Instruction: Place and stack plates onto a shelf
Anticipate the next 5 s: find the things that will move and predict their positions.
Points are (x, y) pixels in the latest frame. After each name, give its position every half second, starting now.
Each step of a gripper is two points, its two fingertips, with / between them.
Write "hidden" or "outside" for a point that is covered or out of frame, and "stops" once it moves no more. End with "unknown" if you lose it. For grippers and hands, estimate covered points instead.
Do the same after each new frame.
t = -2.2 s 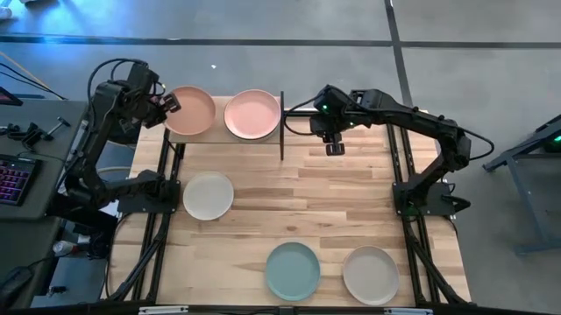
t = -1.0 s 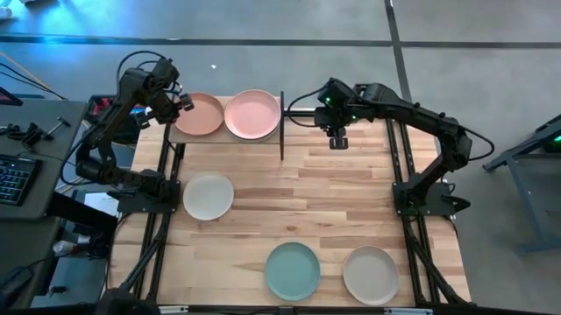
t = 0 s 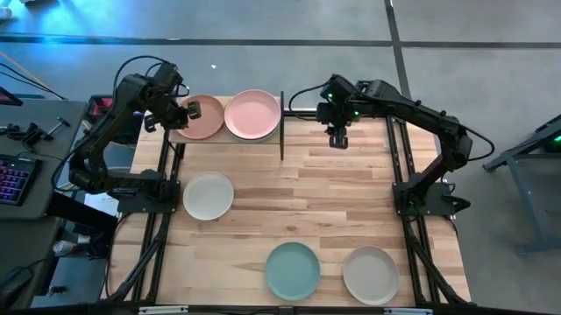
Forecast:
light grey plate: (371, 276) (371, 276) (371, 276) (371, 276) (371, 276) (371, 276) (371, 276) (371, 277) (362, 283) (353, 255) (331, 225)
robot's left gripper: (184, 128)/(187, 127) (204, 149)/(206, 150) (218, 165)/(219, 166) (229, 170)/(231, 172) (238, 178)/(240, 179) (239, 194)/(241, 196) (239, 204)/(241, 206) (241, 204)/(242, 206) (241, 203)/(242, 205) (244, 188)/(246, 189) (253, 177)/(255, 178)
robot's right gripper: (325, 132)/(325, 123) (320, 168)/(324, 161) (325, 211)/(332, 207) (332, 244)/(340, 242) (348, 253)/(355, 249) (354, 257)/(355, 248) (352, 260)/(349, 251) (354, 259)/(352, 253) (353, 253)/(353, 252) (358, 229)/(358, 229) (348, 207)/(348, 207)

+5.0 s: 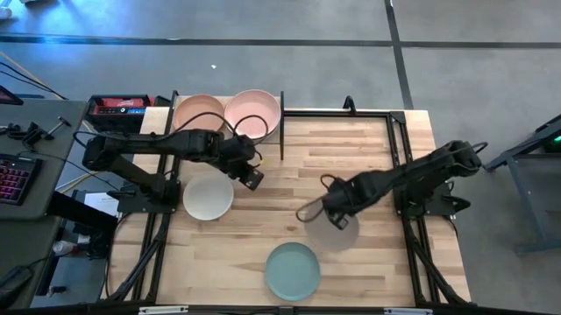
light grey plate: (331, 225) (309, 194) (297, 180) (292, 177) (286, 179) (280, 181) (272, 174) (253, 142) (223, 104) (199, 96) (194, 104)
robot's left gripper: (253, 177)/(255, 178) (262, 173)/(264, 174) (264, 172)/(266, 173) (264, 169)/(265, 170) (264, 169)/(264, 169) (264, 169)/(264, 169) (247, 164)/(248, 164) (231, 136)/(231, 137) (199, 105)/(200, 105) (171, 107)/(171, 106) (168, 117)/(169, 117)
robot's right gripper: (348, 207)/(348, 207) (330, 179)/(330, 179) (320, 165)/(320, 165) (315, 163)/(315, 163) (311, 164)/(311, 164) (308, 165)/(309, 164) (305, 155)/(312, 151) (311, 137)/(317, 131) (317, 125)/(322, 118) (323, 115)/(328, 108) (327, 111)/(331, 104)

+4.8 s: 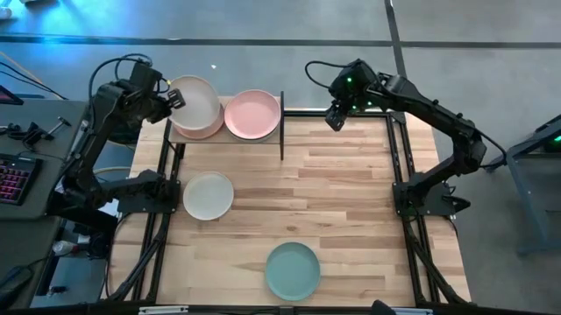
light grey plate: (193, 102) (195, 107) (197, 113) stops
robot's left gripper: (168, 113)/(168, 113) (173, 119)/(173, 119) (174, 123)/(175, 123) (173, 124)/(177, 123) (189, 122)/(192, 120) (191, 125)/(194, 123) (191, 125)/(195, 124) (193, 121)/(196, 120) (206, 136)/(209, 136) (215, 163)/(217, 165) (221, 178)/(223, 180)
robot's right gripper: (326, 112)/(331, 105) (327, 111)/(331, 104) (328, 113)/(333, 105) (328, 113)/(332, 105) (328, 113)/(332, 105) (328, 113)/(332, 105) (328, 113)/(332, 105) (327, 113)/(332, 106) (318, 145)/(323, 139) (309, 188)/(314, 182) (305, 218)/(311, 211)

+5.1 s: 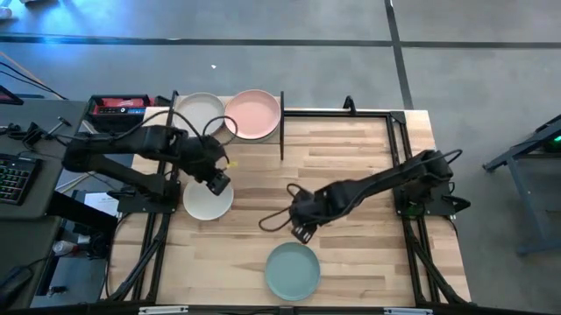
teal plate: (293, 271) (293, 271) (293, 271) (293, 271) (294, 273) (296, 275) (294, 258) (290, 238) (284, 220) (276, 205) (271, 197)
robot's left gripper: (223, 181)/(226, 183) (232, 199)/(235, 201) (250, 208)/(253, 210) (252, 210)/(255, 213) (253, 210)/(255, 212) (252, 204)/(254, 207) (247, 197)/(249, 200) (242, 188)/(246, 193) (247, 182)/(250, 186) stops
robot's right gripper: (304, 223)/(310, 216) (308, 243)/(312, 235) (311, 256)/(315, 247) (310, 256)/(315, 248) (314, 256)/(314, 255) (312, 250)/(312, 250) (309, 234)/(309, 234) (307, 220)/(307, 220) (301, 199)/(301, 199) (296, 187)/(296, 187) (288, 176)/(288, 176)

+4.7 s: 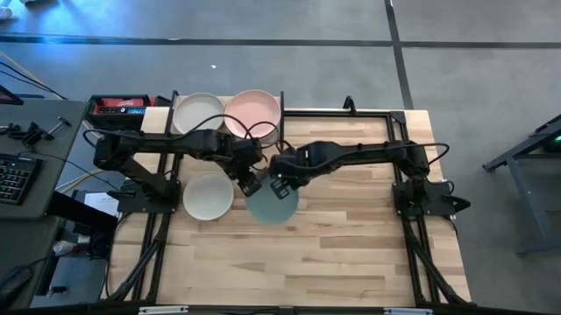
teal plate: (272, 199) (271, 195) (275, 194) (272, 195) (270, 195) (263, 193) (251, 179) (238, 155) (224, 132) (209, 113) (196, 108)
robot's left gripper: (249, 179)/(252, 184) (250, 178)/(253, 183) (249, 171)/(253, 176) (250, 172)/(253, 176) (251, 174)/(251, 174) (248, 173)/(248, 173) (234, 165)/(234, 165) (217, 152)/(217, 152) (200, 132)/(200, 132) (182, 119)/(183, 119) (166, 121)/(166, 121)
robot's right gripper: (292, 180)/(292, 180) (291, 176)/(291, 176) (295, 176)/(295, 176) (290, 175)/(290, 175) (291, 177)/(291, 177) (286, 178)/(292, 174) (287, 163)/(295, 156) (294, 147)/(300, 139) (301, 132)/(306, 123) (308, 122)/(311, 113) (311, 117)/(315, 108)

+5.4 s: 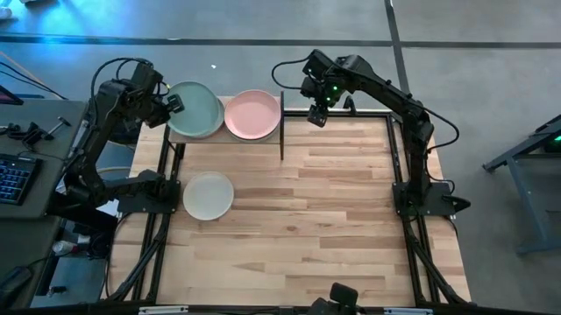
teal plate: (192, 109) (196, 110) (199, 110) stops
robot's left gripper: (166, 121)/(166, 121) (170, 121)/(170, 121) (174, 121)/(174, 120) (178, 122)/(179, 122) (178, 124)/(182, 122) (177, 123)/(182, 121) (184, 117)/(188, 115) (190, 121)/(194, 120) (191, 123)/(195, 121) (194, 119)/(198, 117) (207, 138)/(211, 138)
robot's right gripper: (312, 116)/(316, 107) (313, 116)/(316, 107) (313, 116)/(317, 107) (314, 117)/(317, 108) (312, 117)/(316, 108) (312, 117)/(316, 108) (312, 117)/(316, 108) (312, 117)/(316, 108) (312, 117)/(316, 108) (312, 117)/(316, 108) (306, 142)/(311, 135)

